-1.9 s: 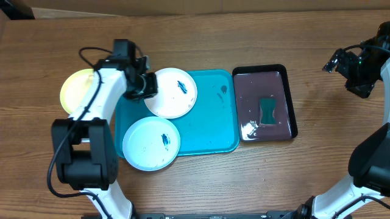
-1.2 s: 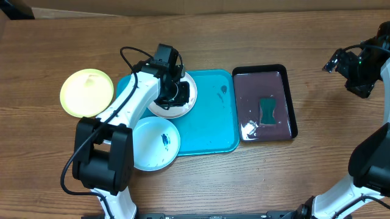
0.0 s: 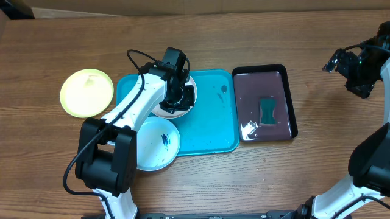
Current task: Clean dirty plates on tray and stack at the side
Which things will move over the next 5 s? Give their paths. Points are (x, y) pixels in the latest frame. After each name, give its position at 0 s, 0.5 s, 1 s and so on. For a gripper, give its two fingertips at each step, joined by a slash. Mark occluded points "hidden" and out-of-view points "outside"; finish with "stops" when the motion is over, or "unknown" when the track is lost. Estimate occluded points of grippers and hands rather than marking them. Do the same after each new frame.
white plate: (171, 93) (171, 93) (171, 93) (171, 93) (171, 93) (177, 97) (185, 101) (190, 102) stops
robot's left gripper: (187, 107)/(187, 107) (187, 107)/(187, 107) (161, 89)/(164, 88) (140, 83)/(153, 81) (142, 94)/(153, 92) (148, 102)/(149, 102) (161, 105)/(162, 105) stops
robot's right gripper: (323, 71)/(347, 88) (323, 68)/(348, 86) (303, 69)/(318, 83) (259, 98)/(278, 98) (257, 101)/(277, 101) (257, 101)/(277, 101) (257, 104)/(278, 104) (255, 108)/(274, 108) (252, 110)/(276, 110) (256, 119)/(277, 119) (253, 115)/(278, 116)

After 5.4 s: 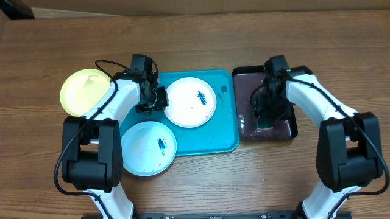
green sponge: (266, 116) (265, 116) (265, 116) (263, 116) (262, 116) (262, 116) (262, 116) (262, 116) (262, 114) (262, 97) (265, 105)
robot's right gripper: (256, 117)/(275, 118) (256, 119)/(271, 120) (256, 118)/(271, 119) (255, 117)/(267, 117) (260, 116)/(261, 116) (261, 116)/(261, 116) (255, 115)/(268, 114) (255, 116)/(267, 116) (260, 119)/(260, 119) (261, 98)/(261, 98) (264, 106)/(264, 106)

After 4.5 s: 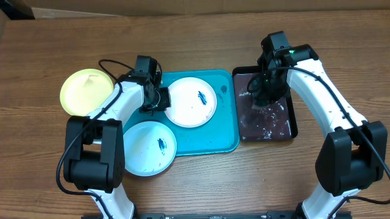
green sponge: (262, 97) (265, 105) (231, 93) (209, 91) (207, 98) (203, 101) (194, 104) (186, 106) (180, 106) (197, 99) (216, 91)
robot's right gripper: (261, 98)/(261, 98) (264, 106)/(264, 106) (232, 75)/(232, 75) (213, 91)/(213, 91) (212, 94)/(213, 94) (206, 101)/(206, 101) (192, 109)/(192, 109) (188, 109)/(188, 109) (179, 111)/(179, 111) (197, 101)/(197, 101) (214, 94)/(214, 94)

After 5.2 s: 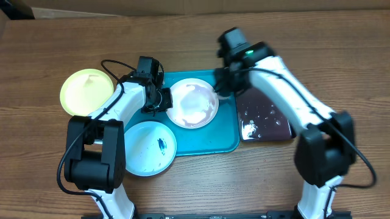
white plate: (192, 103) (192, 103) (191, 103) (195, 81) (224, 55) (262, 58) (265, 62) (255, 63) (213, 67) (111, 79) (74, 99)
green sponge: (223, 87) (268, 99) (265, 103) (264, 104) (264, 104) (264, 104) hidden hidden (264, 104) stops
robot's left gripper: (166, 106)/(166, 106) (163, 107)/(167, 106) (164, 106)/(164, 106) (163, 71)/(163, 71) (201, 54)/(201, 54) (245, 50)/(245, 50) (250, 50)/(250, 50) (241, 56)/(241, 56) (189, 68)/(189, 68) (84, 91)/(84, 91) (53, 118)/(54, 117)
robot's right gripper: (229, 87)/(229, 87) (268, 101)/(268, 101) (262, 82)/(287, 84) (305, 72)/(333, 83) stops

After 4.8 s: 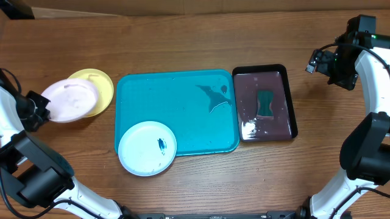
white plate: (69, 100) (80, 96) (87, 93) stops
robot's left gripper: (50, 118)/(50, 118) (54, 115)/(62, 103) (52, 112)/(62, 97) (98, 137)/(111, 126) (114, 143)/(127, 135) (114, 145)/(127, 136) (117, 153)/(129, 145) (116, 153)/(129, 145) stops

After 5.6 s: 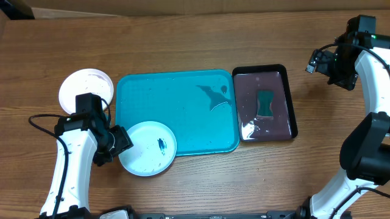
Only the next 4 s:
light blue plate: (147, 148) (147, 148) (147, 148) (147, 148) (147, 148) (149, 145) (164, 128) (179, 111) (188, 102)
robot's left gripper: (112, 157)/(129, 146) (110, 158)/(128, 146) (110, 160)/(128, 148) (109, 154)/(124, 143) (110, 154)/(125, 144) (125, 160)/(125, 160) (130, 135)/(130, 135) (151, 112)/(151, 112) (161, 111)/(161, 111)

